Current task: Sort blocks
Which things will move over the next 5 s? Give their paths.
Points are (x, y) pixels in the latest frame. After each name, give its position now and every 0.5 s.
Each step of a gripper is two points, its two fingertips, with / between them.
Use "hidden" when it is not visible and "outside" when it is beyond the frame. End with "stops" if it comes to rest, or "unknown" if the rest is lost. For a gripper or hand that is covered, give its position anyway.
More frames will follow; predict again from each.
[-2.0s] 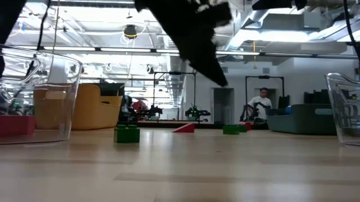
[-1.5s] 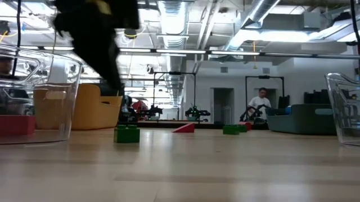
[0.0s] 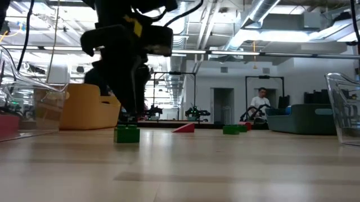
green toy brick: (127, 134) (127, 134) (129, 128) (144, 106) (168, 73) (193, 40) (204, 28) (233, 18) (358, 22) hidden hidden
robot's left gripper: (140, 113)/(131, 112) (128, 137)/(120, 141) (135, 133)/(130, 137) (168, 80)/(165, 79) (201, 35)/(199, 26) (204, 31)/(202, 21) (206, 27)/(203, 16) (196, 46)/(191, 29) (183, 67)/(177, 61) (184, 66)/(181, 63) (196, 40)/(196, 36)
robot's right gripper: outside outside outside outside (221, 27)/(215, 8) (214, 32)/(203, 14) (199, 33)/(192, 23) (229, 27)/(223, 23) outside outside outside

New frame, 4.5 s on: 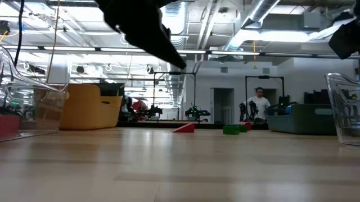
red wedge block: (186, 128) (186, 128) (186, 128) (186, 128) (186, 128) (185, 126) (184, 112) (183, 98) (177, 77) (160, 44) (151, 32)
robot's left gripper: (184, 66)/(181, 63) (196, 40)/(196, 36) (176, 9)/(174, 2) (133, 27)/(131, 23) (119, 38)/(119, 33) (120, 41)/(120, 38) (122, 44)/(122, 41) (121, 45)/(121, 43) (124, 58)/(122, 63) (138, 44)/(134, 56) (143, 24)/(137, 35)
robot's right gripper: outside outside (319, 18)/(314, 30) (207, 45)/(210, 48) (190, 100)/(191, 99) (187, 119)/(185, 118) (190, 131)/(188, 129) (190, 133)/(188, 132) (183, 70)/(183, 74) (167, 40)/(167, 48) (161, 29)/(161, 39)

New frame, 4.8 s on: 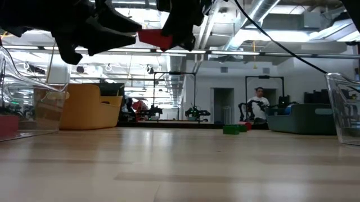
red wedge block: (156, 39) (148, 28) (143, 29) (114, 36) (45, 58) (1, 105) hidden hidden hidden hidden hidden
green toy brick: (231, 130) (231, 130) (231, 130) (231, 130) (231, 130) (231, 130) (231, 130) (231, 130) (231, 123) (233, 110) (241, 89)
robot's left gripper: (141, 29)/(136, 40) (144, 23)/(141, 30) (142, 27)/(142, 27) (117, 24)/(117, 24) (9, 66)/(8, 66) outside (13, 70)/(6, 71) (45, 58)/(35, 62) (54, 58)/(46, 61) (52, 59)/(43, 62) (72, 57)/(64, 59)
robot's right gripper: (164, 34)/(164, 43) (157, 23)/(157, 34) (154, 17)/(154, 33) (201, 63)/(199, 74) (221, 90)/(218, 94) (226, 80)/(224, 83) (229, 104)/(227, 104) (232, 121)/(229, 120) (233, 135)/(230, 132) (235, 135)/(234, 133) (238, 94)/(235, 95)

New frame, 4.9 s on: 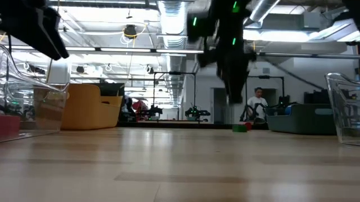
green toy brick: (235, 99) (280, 25) hidden hidden hidden hidden hidden hidden hidden hidden hidden
robot's left gripper: (68, 58)/(60, 60) (98, 53)/(92, 55) (105, 52)/(98, 54) (100, 55)/(91, 56) (100, 55)/(91, 56) (100, 57)/(91, 58) (102, 57)/(94, 60) (126, 46)/(125, 54) (162, 42)/(158, 49) (163, 45)/(158, 50) (164, 31)/(157, 35)
robot's right gripper: (237, 105)/(235, 105) (276, 24)/(271, 31) outside outside outside (319, 39)/(317, 42) (237, 70)/(246, 69) (226, 97)/(235, 98) (231, 117)/(241, 116) (232, 113)/(242, 111) (220, 114)/(229, 112)

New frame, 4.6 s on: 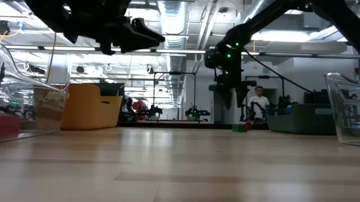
red rectangular block: (245, 126) (245, 126) (245, 126) (245, 126) (242, 126) (239, 126) (235, 124) (230, 112) (205, 82) (176, 48) (160, 29)
robot's left gripper: (164, 40)/(159, 44) (164, 31)/(157, 34) (159, 40)/(151, 43) (152, 40)/(143, 41) (153, 41)/(144, 42) (152, 44)/(143, 45) (151, 47)/(142, 48) (153, 56)/(143, 57) (152, 53)/(147, 51) (156, 31)/(152, 28) (157, 21)/(153, 16)
robot's right gripper: (230, 110)/(240, 108) (212, 113)/(221, 111) (229, 116)/(237, 112) (239, 123)/(247, 119) (232, 123)/(240, 121) (226, 120)/(234, 118) (233, 132)/(240, 130) (233, 123)/(237, 122) (196, 74)/(198, 73) (173, 51)/(175, 50) (159, 34)/(162, 34)

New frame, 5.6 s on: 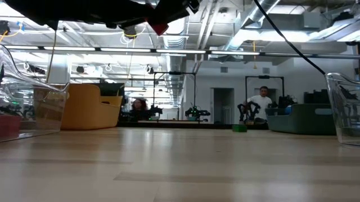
red rectangular block: (155, 21) (132, 20) (27, 58) hidden hidden hidden hidden hidden hidden hidden hidden
robot's left gripper: (156, 15)/(154, 13) (137, 16)/(133, 13) (42, 59)/(32, 51) outside (46, 71)/(31, 63) (96, 40)/(89, 36) (95, 43)/(88, 40) (95, 43)/(86, 42) (92, 47)/(82, 47) (92, 47)/(82, 47) (95, 43)/(86, 42)
robot's right gripper: (151, 22)/(154, 24) (190, 51)/(196, 50) (201, 73)/(208, 66) (202, 75)/(207, 67) (208, 58)/(214, 53) (218, 78)/(226, 76) (227, 113)/(239, 110) (234, 129)/(246, 125) (238, 133)/(247, 130) (246, 117)/(249, 116) (300, 39)/(301, 45)

